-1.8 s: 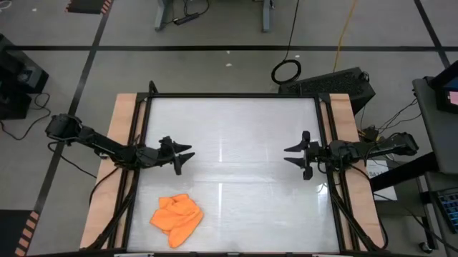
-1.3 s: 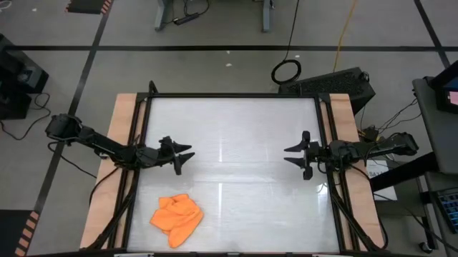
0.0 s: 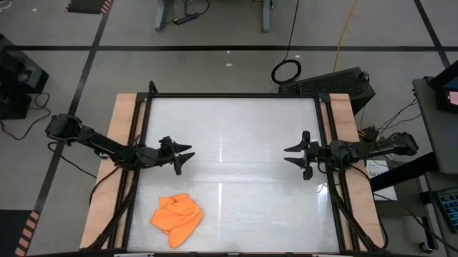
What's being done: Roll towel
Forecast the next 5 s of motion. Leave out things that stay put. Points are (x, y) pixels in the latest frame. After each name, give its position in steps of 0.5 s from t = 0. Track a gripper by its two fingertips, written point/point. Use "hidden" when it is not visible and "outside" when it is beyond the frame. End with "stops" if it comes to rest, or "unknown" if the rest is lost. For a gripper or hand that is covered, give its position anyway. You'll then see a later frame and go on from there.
robot's left gripper: (192, 147)/(195, 154) (192, 147)/(195, 154) (192, 147)/(195, 154) (192, 147)/(195, 154) (192, 147)/(195, 154) (192, 147)/(195, 154) (192, 147)/(195, 154) (192, 147)/(195, 154) (192, 147)/(195, 154) (200, 160)/(199, 167) (197, 176)/(196, 184)

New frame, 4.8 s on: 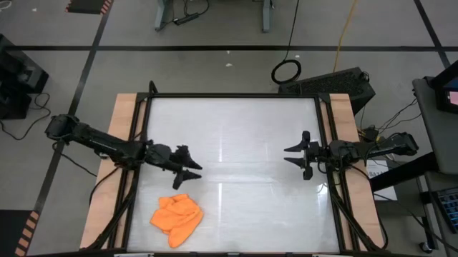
orange towel: (177, 218) (177, 218) (177, 218) (177, 218) (177, 218) (179, 218) (186, 216) (213, 202) (246, 179) (230, 184) (232, 181)
robot's left gripper: (203, 170)/(202, 178) (187, 191)/(186, 200) (182, 219)/(181, 228) (182, 222)/(182, 230) (186, 219)/(186, 224) (189, 223)/(189, 223) (202, 220)/(202, 220) (226, 192)/(226, 192) (215, 174)/(215, 174) (212, 175)/(212, 176) (221, 151)/(221, 152)
robot's right gripper: (284, 158)/(283, 151) (284, 158)/(283, 151) (284, 158)/(283, 151) (284, 158)/(283, 151) (284, 158)/(283, 151) (284, 158)/(283, 151) (284, 158)/(283, 151) (284, 157)/(284, 150) (284, 157)/(284, 150) (282, 165)/(281, 158) (280, 167)/(280, 160)

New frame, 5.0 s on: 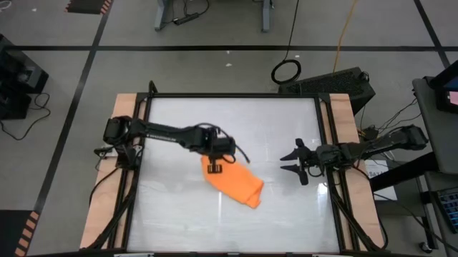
orange towel: (232, 181) (231, 178) (234, 175) (237, 174) (239, 181) (241, 194) (245, 178) (248, 176) stops
robot's left gripper: (221, 151)/(221, 152) (220, 141)/(221, 150) (226, 176)/(223, 184) (233, 180)/(230, 187) (242, 183)/(242, 183) (250, 181)/(249, 181) (263, 170)/(262, 173) (255, 161)/(252, 168) (229, 188)/(226, 194) (222, 188)/(219, 194) (224, 186)/(220, 192)
robot's right gripper: (280, 167)/(280, 160) (278, 170)/(277, 164) (276, 174)/(275, 167) (275, 177)/(274, 170) (277, 183)/(275, 176) (278, 186)/(275, 179) (277, 184)/(275, 177) (274, 189)/(271, 179) (262, 195)/(259, 186) (260, 186)/(260, 183) (260, 184)/(260, 184)

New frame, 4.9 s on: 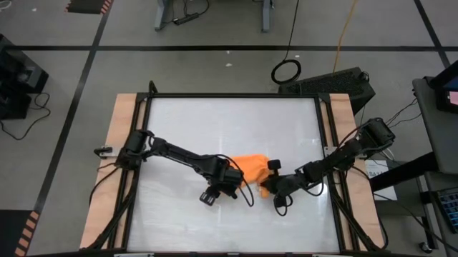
orange towel: (248, 173) (248, 173) (248, 171) (249, 175) (247, 178) (248, 168) (259, 121) (255, 154) (255, 170) (252, 176) (251, 177)
robot's left gripper: (222, 186)/(218, 193) (228, 186)/(224, 192) (226, 181)/(226, 182) (228, 166)/(228, 166) (217, 166)/(217, 166) (213, 133)/(213, 134) (217, 98)/(218, 98) (216, 163)/(215, 163) (212, 190)/(212, 190) (211, 198)/(209, 202) (225, 185)/(222, 192)
robot's right gripper: (260, 184)/(260, 184) (260, 184)/(260, 184) (260, 184)/(260, 184) (262, 183)/(262, 183) (288, 185)/(288, 185) (292, 158)/(292, 158) (302, 130)/(302, 130) (282, 188)/(282, 188) (277, 204)/(277, 204) (279, 220)/(274, 213) (268, 186)/(266, 179)

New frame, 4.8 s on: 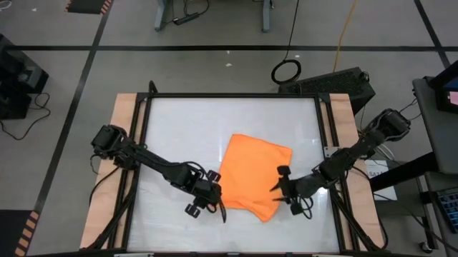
orange towel: (251, 177) (251, 177) (248, 173) (245, 170) (246, 171) (247, 172) (248, 173) (248, 173) (247, 173) (246, 174) (244, 179)
robot's left gripper: (215, 195)/(211, 202) (234, 181)/(232, 188) (233, 172)/(231, 179) (234, 151)/(231, 157) (237, 137)/(233, 143) (223, 182)/(219, 189) (218, 195)/(214, 201) (216, 198)/(215, 199) (215, 200)/(215, 200) (210, 205)/(210, 205) (205, 206)/(205, 207)
robot's right gripper: (272, 199)/(269, 191) (265, 171)/(264, 165) (271, 162)/(271, 156) (274, 179)/(274, 173) (270, 186)/(271, 181) (281, 191)/(280, 185) (288, 198)/(286, 192) (294, 199)/(292, 193) (293, 201)/(290, 195) (291, 198)/(290, 197) (288, 204)/(288, 204)

